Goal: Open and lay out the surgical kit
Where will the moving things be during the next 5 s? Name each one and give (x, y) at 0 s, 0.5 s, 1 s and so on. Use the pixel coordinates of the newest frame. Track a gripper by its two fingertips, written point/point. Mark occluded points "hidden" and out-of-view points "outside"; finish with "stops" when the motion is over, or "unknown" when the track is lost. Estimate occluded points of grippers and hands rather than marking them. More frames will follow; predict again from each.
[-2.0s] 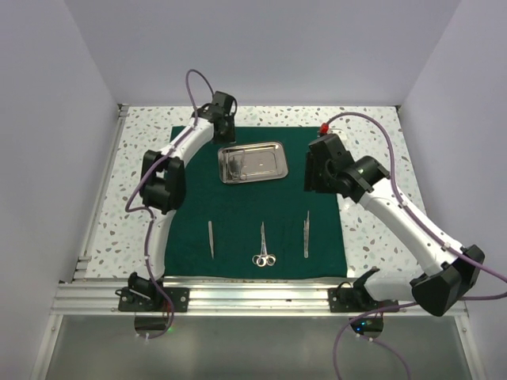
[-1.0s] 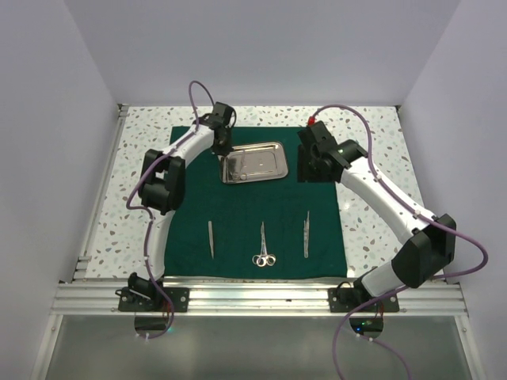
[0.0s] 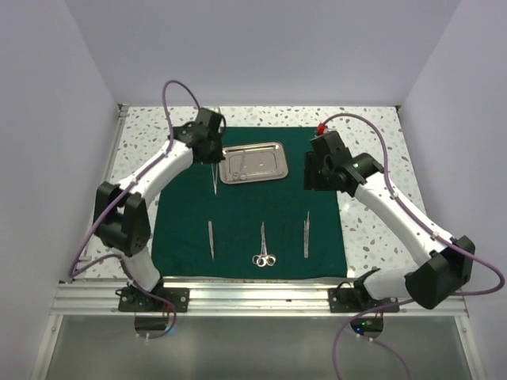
steel tweezers: (215, 177) (206, 235) (206, 240) stops
pointed steel tweezers: (228, 165) (228, 165) (228, 165) (228, 165) (228, 165) (228, 165) (227, 165) (220, 168) (200, 212) (198, 237) (198, 248)
robot's left gripper: (218, 160)/(218, 160) (208, 218)/(208, 218) (203, 220)/(213, 219) (215, 160)/(225, 159) (225, 145)/(234, 145) (224, 153)/(232, 153) (227, 153)/(227, 153) (228, 144)/(228, 144) (200, 197)/(200, 197) (194, 232)/(201, 231) (207, 167)/(222, 165)
robot's right gripper: (307, 184)/(322, 184) (316, 198)/(331, 200) (326, 209)/(340, 210) (327, 207)/(342, 208) (322, 192)/(337, 193) (320, 190)/(335, 191) (318, 190)/(333, 191) (317, 188)/(331, 189) (314, 198)/(328, 199) (318, 204)/(332, 205) (322, 209)/(336, 209)

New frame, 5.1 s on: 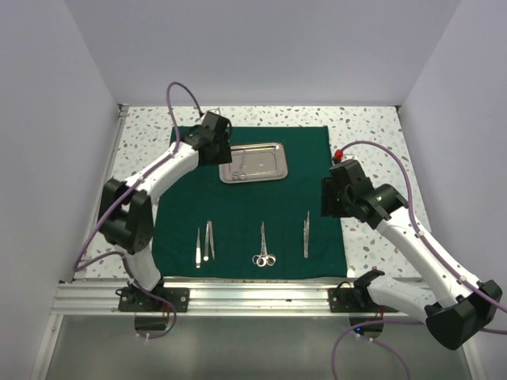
steel surgical scissors: (241, 166) (241, 166) (240, 165) (240, 165) (240, 165) (236, 166) (232, 165) (230, 173) (245, 219) (263, 244) (269, 248)
robot's left gripper: (210, 162)/(225, 160) (229, 152)/(241, 152) (235, 149)/(245, 150) (235, 149)/(241, 150) (239, 152)/(240, 152) (240, 151)/(240, 151) (236, 151)/(236, 151) (230, 146)/(230, 146) (249, 206)/(249, 206) (264, 224)/(265, 224) (255, 196)/(275, 195)
robot's right gripper: (322, 209)/(337, 209) (325, 207)/(340, 208) (321, 198)/(336, 199) (319, 195)/(335, 195) (321, 195)/(336, 194) (321, 194)/(337, 194) (321, 194)/(336, 194) (321, 195)/(336, 195) (318, 194)/(333, 195) (327, 200)/(343, 201) (310, 174)/(325, 175)

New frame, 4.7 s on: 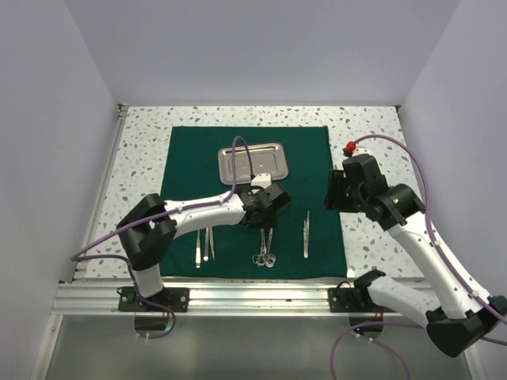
robot's left gripper: (258, 223)/(270, 222) (226, 170)/(245, 167) (198, 172)/(218, 171) (186, 170)/(205, 168) (186, 168)/(204, 166) (183, 170)/(200, 168) stops
robot's right gripper: (326, 201)/(342, 202) (292, 152)/(307, 152) (264, 140)/(276, 140) (273, 145)/(283, 145) (274, 146)/(284, 146) (268, 146)/(278, 145) (263, 148)/(272, 147) (269, 150)/(278, 149) (271, 149)/(275, 149) (273, 149)/(275, 149) (275, 148)/(275, 148)

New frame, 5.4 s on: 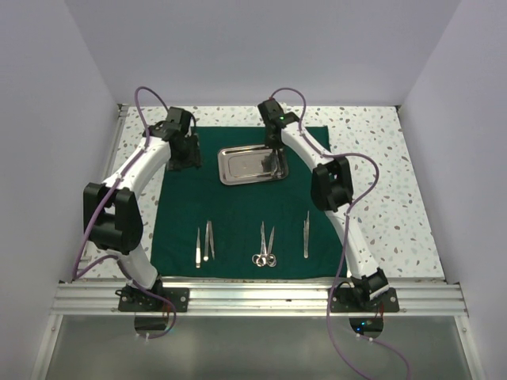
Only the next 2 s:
steel scalpel handle: (275, 162) (276, 148) (304, 200) (312, 228) (314, 236)
robot's left gripper: (181, 169)/(196, 167) (183, 168)/(198, 166) (190, 164)/(204, 162) stops
robot's right gripper: (275, 147)/(275, 147) (279, 132)/(279, 132) (308, 189)/(308, 189) (312, 215)/(312, 215) (297, 204)/(323, 204)

